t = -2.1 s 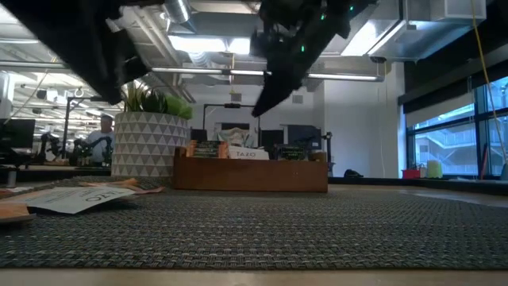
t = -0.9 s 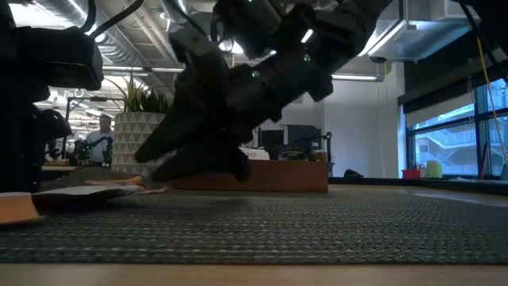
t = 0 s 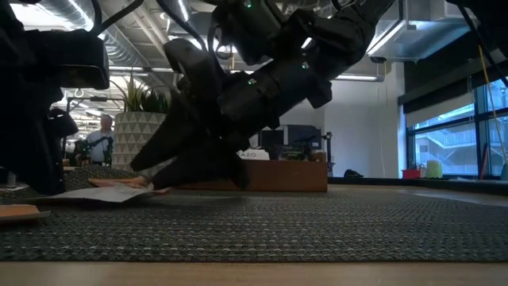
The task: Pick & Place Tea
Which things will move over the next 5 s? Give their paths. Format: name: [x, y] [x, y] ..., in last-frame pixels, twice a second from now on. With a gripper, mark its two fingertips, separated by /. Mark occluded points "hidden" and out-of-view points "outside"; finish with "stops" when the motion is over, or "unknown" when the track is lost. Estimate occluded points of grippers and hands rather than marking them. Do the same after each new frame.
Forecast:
white and orange Tazo tea packet: [90, 194] [94, 194] [97, 193] [103, 193] [109, 193] [109, 193] [109, 192] [108, 191] [108, 193] [117, 193] [161, 175]
dark purple Ahmad tea packet: [94, 202] [102, 201] [111, 201] [118, 202] [121, 203] [121, 203] [121, 203] [122, 203] [124, 203] [127, 203] [129, 203]
robot's left gripper: [63, 193]/[54, 191] [70, 202]/[62, 201] [65, 205]/[56, 203] [64, 206]/[55, 204] [68, 203]/[60, 201] [72, 202]/[65, 199] [73, 201]/[67, 198] [76, 200]/[72, 197] [82, 198]/[79, 194] [80, 189]/[75, 184] [153, 83]/[146, 62]
robot's right gripper: [134, 166]/[150, 183] [143, 179]/[154, 190] [145, 180]/[153, 191] [144, 175]/[163, 200] [143, 171]/[162, 199] [149, 181]/[159, 195] [150, 183]/[158, 195] [149, 185]/[158, 196] [152, 190]/[156, 195] [158, 170]/[158, 171] [223, 135]/[223, 135]

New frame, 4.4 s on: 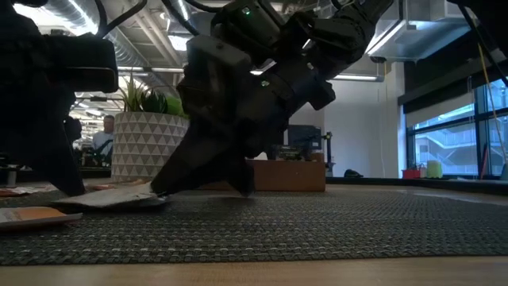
white and orange Tazo tea packet: [108, 196] [152, 179] [196, 161] [193, 138] [179, 114] [179, 113] [183, 109] [233, 29] [245, 8] [250, 2] [251, 38]
robot's left gripper: [81, 195]/[77, 191] [129, 109]/[122, 91] [198, 93]/[196, 73] [208, 101]/[203, 79] [200, 107]/[195, 91] [197, 99]/[197, 99] [200, 95]/[200, 95] [237, 17]/[237, 17] outside outside [214, 14]/[210, 3]
robot's right gripper: [155, 187]/[155, 188] [208, 137]/[208, 137] [246, 135]/[246, 135] [232, 114]/[232, 114] [221, 96]/[221, 96] [220, 96]/[220, 96] [258, 86]/[253, 94] outside/[268, 13] outside/[274, 22] [273, 4]/[273, 5] [266, 37]/[266, 37]

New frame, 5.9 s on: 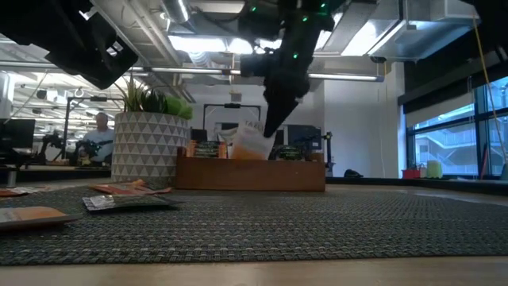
white and orange Tazo tea packet: [252, 145] [251, 151] [250, 158] [249, 164] [249, 164] [249, 164] hidden hidden hidden hidden hidden
dark purple Ahmad tea packet: [131, 203] [131, 203] [131, 203] [131, 203] [131, 203] [134, 202] [144, 202] [146, 201] [151, 200] [159, 195] [180, 185]
robot's left gripper: [105, 74]/[82, 57] [103, 80]/[79, 64] [103, 80]/[79, 65] [102, 73]/[78, 55] [124, 84]/[109, 68] [112, 196]/[106, 192] [119, 211]/[114, 208] [128, 208]/[126, 205] [135, 205]/[135, 202] [136, 203]/[136, 200] [145, 144]/[142, 135]
robot's right gripper: [266, 136]/[266, 136] [270, 142]/[270, 141] [263, 140]/[263, 139] [248, 126]/[250, 125] [201, 118]/[201, 124] [186, 101]/[193, 122] [186, 184]/[202, 202] [182, 190]/[198, 209] [187, 194]/[195, 205] [188, 198]/[189, 200] [193, 184]/[194, 185]

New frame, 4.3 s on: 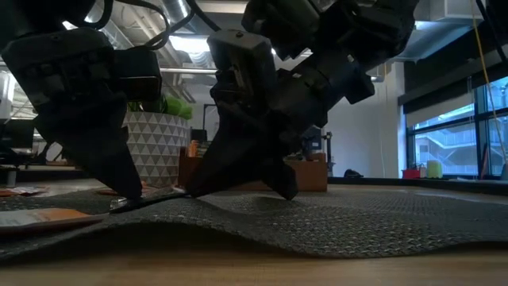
dark purple Ahmad tea packet: [151, 199] [172, 189] [193, 179] [214, 169] [215, 170] [215, 170] [215, 169] [214, 169] stops
robot's left gripper: [136, 205]/[136, 201] [141, 172]/[139, 166] [158, 97]/[153, 83] [192, 69]/[187, 54] [191, 90]/[188, 77] [194, 133]/[191, 124] [193, 146]/[191, 141] [190, 145]/[190, 145] [188, 146]/[188, 146] [185, 150]/[185, 150] [184, 150]/[184, 150]
robot's right gripper: [188, 197]/[190, 199] [190, 190]/[190, 191] [225, 150]/[225, 150] [237, 136]/[237, 136] [235, 134]/[235, 134] [236, 134]/[236, 134] [237, 134]/[237, 134] [236, 134]/[236, 134] [240, 121]/[240, 123] [268, 95]/[268, 102] [286, 107]/[283, 116]

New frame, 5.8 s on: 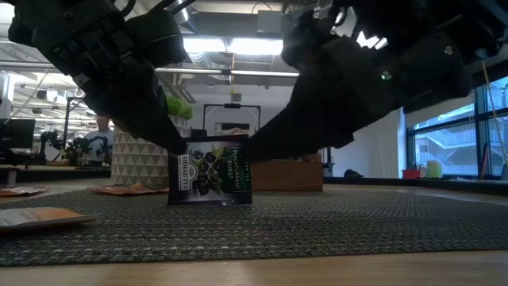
dark purple Ahmad tea packet: [210, 170] [210, 170] [226, 154] [253, 132] [283, 131] [298, 135] [300, 140] [297, 140] [296, 143] [298, 156] [298, 161]
robot's left gripper: [184, 150]/[184, 149] [184, 150]/[184, 149] [184, 149]/[183, 149] [153, 89]/[152, 87] [155, 109]/[154, 108] [158, 111]/[157, 110] [161, 112]/[160, 111] [160, 114]/[159, 113] stops
robot's right gripper: [239, 155]/[243, 159] [239, 169]/[242, 171] [241, 169]/[242, 170] [283, 120]/[283, 120] [299, 109]/[299, 109] [305, 121]/[305, 121] [308, 132]/[308, 131] [303, 126]/[303, 125] [300, 129]/[300, 128] [297, 128]/[295, 124] [272, 123]/[271, 121]

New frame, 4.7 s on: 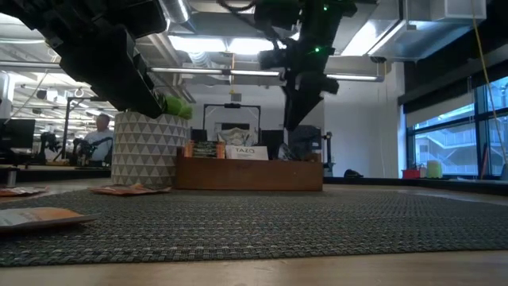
robot's left gripper: [159, 114]/[159, 113] [152, 113]/[151, 112] [139, 109]/[138, 108] [142, 109]/[141, 108] [148, 111]/[147, 110] [149, 111]/[148, 111] [150, 112]/[149, 111] [150, 112]/[149, 111] [150, 112]/[149, 111] [150, 112]/[149, 111] [136, 113]/[134, 112]
robot's right gripper: [289, 130]/[286, 127] [281, 127]/[280, 125] [293, 123]/[292, 119] [286, 133]/[283, 132] [278, 134]/[276, 132] [285, 146]/[281, 145] [288, 149]/[285, 148] [284, 147]/[284, 147] [282, 163]/[282, 163] [272, 159]/[272, 158] [254, 133]/[254, 133]

